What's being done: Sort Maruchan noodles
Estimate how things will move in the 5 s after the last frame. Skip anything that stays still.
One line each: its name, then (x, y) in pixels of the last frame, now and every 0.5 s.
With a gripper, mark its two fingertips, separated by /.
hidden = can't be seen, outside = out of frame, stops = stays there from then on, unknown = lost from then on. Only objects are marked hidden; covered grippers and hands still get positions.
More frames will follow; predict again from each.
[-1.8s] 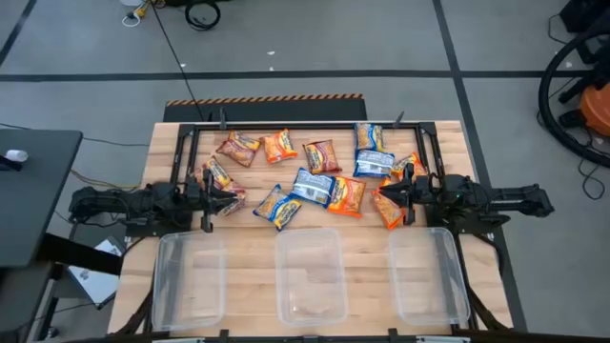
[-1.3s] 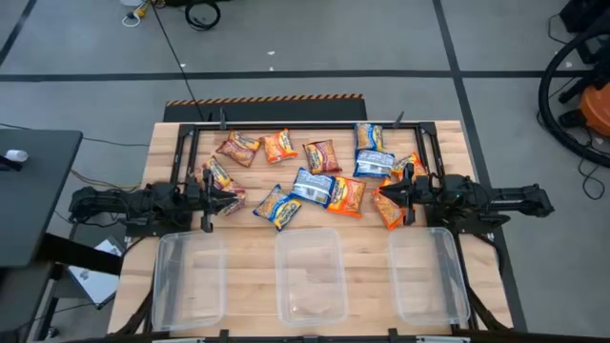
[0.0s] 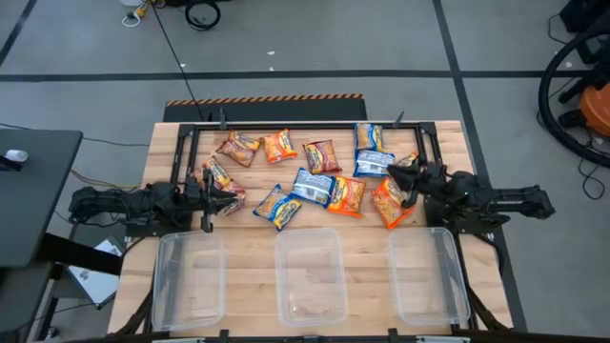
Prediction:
orange Maruchan noodle packet: (392, 204) (392, 204) (392, 204) (393, 206) (394, 207) (395, 207) (391, 203) (400, 209) (419, 238) (419, 253) (415, 254)
robot's left gripper: (238, 196)/(238, 199) (238, 196)/(238, 199) (238, 196)/(238, 199) (236, 190)/(236, 193) (233, 184)/(233, 186) (232, 181)/(231, 183) (225, 174)/(225, 176) (224, 173)/(224, 176) (229, 171)/(228, 174) (264, 185)/(263, 188) (295, 183)/(295, 187)
robot's right gripper: (387, 167)/(387, 164) (381, 160)/(381, 159) (368, 185)/(371, 176) (384, 188)/(379, 177) (387, 200)/(382, 190) (386, 207)/(382, 198) (383, 198)/(383, 197) (404, 203)/(404, 203) (434, 226)/(434, 226) (423, 243)/(423, 243) (418, 247)/(419, 247)

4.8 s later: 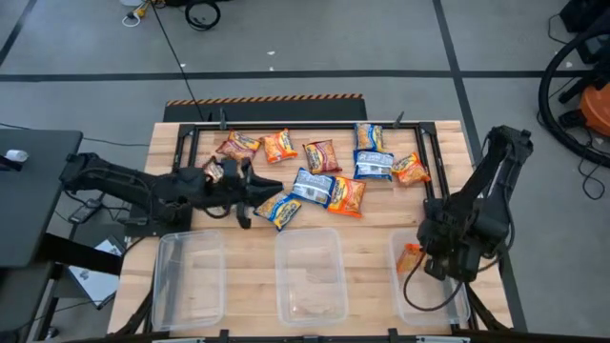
robot's left gripper: (285, 184)/(285, 188) (296, 186)/(296, 189) (293, 210)/(292, 214) (290, 216)/(289, 220) (275, 209)/(275, 213) (273, 210)/(273, 213) (274, 205)/(274, 209) stops
robot's right gripper: (421, 249)/(421, 249) (418, 247)/(418, 246) (426, 247)/(428, 242) (395, 229)/(401, 216) (357, 218)/(360, 203) (356, 213)/(363, 203) (356, 207)/(357, 205) (367, 205)/(372, 200) (358, 214)/(368, 211) (357, 219)/(357, 205) (353, 216)/(351, 204)

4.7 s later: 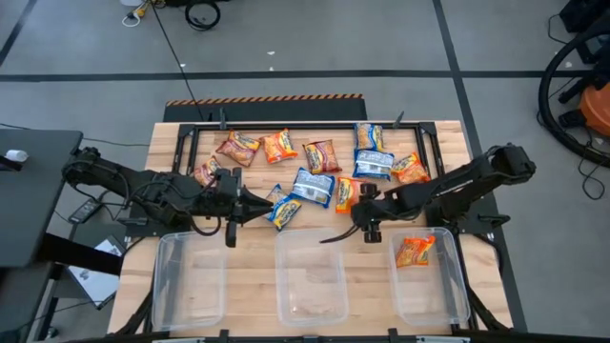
orange Maruchan noodle packet: (353, 196) (355, 201) (356, 205) (358, 210) (401, 226) (418, 237) (417, 252) (417, 258) (417, 259) (415, 258) (417, 277)
robot's left gripper: (274, 204)/(274, 208) (274, 202)/(274, 206) (274, 199)/(274, 203) (274, 194)/(274, 198) (274, 193)/(274, 197) (274, 190)/(275, 194) (275, 190)/(276, 194) (275, 190)/(276, 194) (275, 190)/(276, 194) (276, 193)/(276, 197) (276, 196)/(276, 200)
robot's right gripper: (356, 221)/(355, 208) (351, 212)/(350, 200) (352, 204)/(352, 203) (359, 195)/(359, 195) (404, 209)/(404, 209) (441, 227)/(441, 226) (434, 263)/(434, 263) (421, 260)/(421, 260) (420, 258)/(420, 258) (419, 251)/(419, 246) (400, 223)/(401, 216)

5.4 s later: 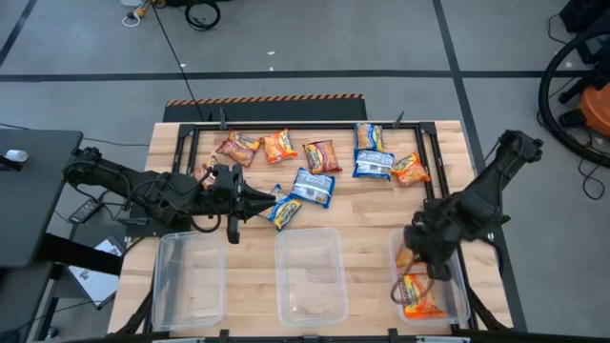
orange Maruchan noodle packet: (419, 295) (419, 296) (419, 296) (420, 296) (420, 296) (422, 291) (436, 295) (429, 302) (421, 302) (415, 302) (413, 301)
robot's right gripper: (417, 263)/(415, 255) (430, 289)/(426, 276) (429, 292)/(425, 279) (429, 299)/(419, 285) (427, 301)/(418, 290) (422, 294)/(421, 293) (439, 293)/(439, 293) (430, 303)/(430, 303) (418, 304)/(416, 302) stops

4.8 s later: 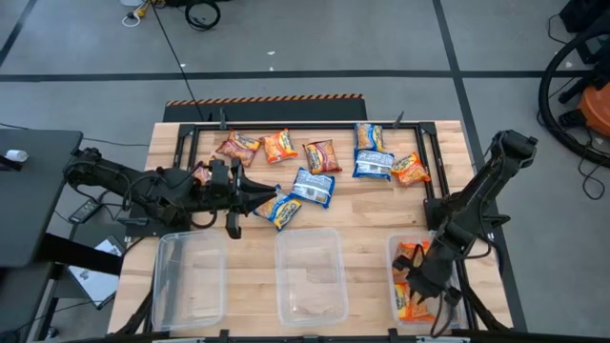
orange Maruchan noodle packet: (413, 301) (413, 301) (413, 302) (414, 302) (427, 295) (421, 251) (415, 259) (412, 264) (412, 274) (413, 286) (413, 280)
robot's right gripper: (419, 304)/(412, 299) (419, 303)/(414, 297) (417, 304)/(410, 295) (417, 301)/(417, 301) (431, 291)/(431, 291) (428, 249)/(428, 249) (420, 260)/(420, 260) (419, 266)/(415, 261) (415, 266)/(409, 253) (416, 266)/(411, 248) (416, 258)/(413, 240)

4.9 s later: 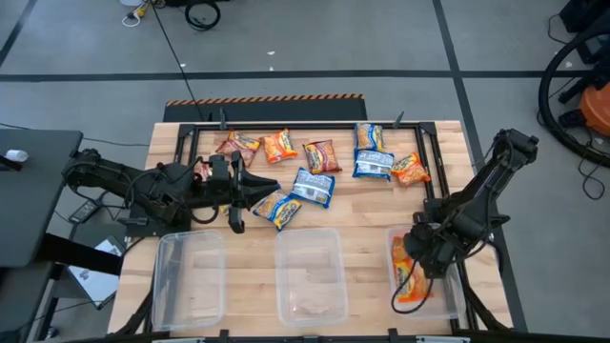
orange Maruchan noodle packet: (410, 252) (410, 247) (410, 242) (409, 236) (409, 231) (409, 233) stops
orange Maruchan noodle packet: (413, 281) (415, 276) (415, 274) (414, 268) (414, 265) (414, 265) (415, 266) (415, 266) stops
clear plastic bin: (424, 272) (425, 265) (425, 261) (425, 256) stops
robot's right gripper: (416, 260)/(413, 242) (415, 252)/(411, 236) (413, 238)/(413, 237) (413, 223)/(413, 223) (413, 222)/(413, 222) (414, 224)/(414, 222) (428, 271)/(426, 261) (420, 282)/(414, 273) (419, 282)/(410, 273) (416, 277)/(408, 270) (414, 278)/(414, 278)

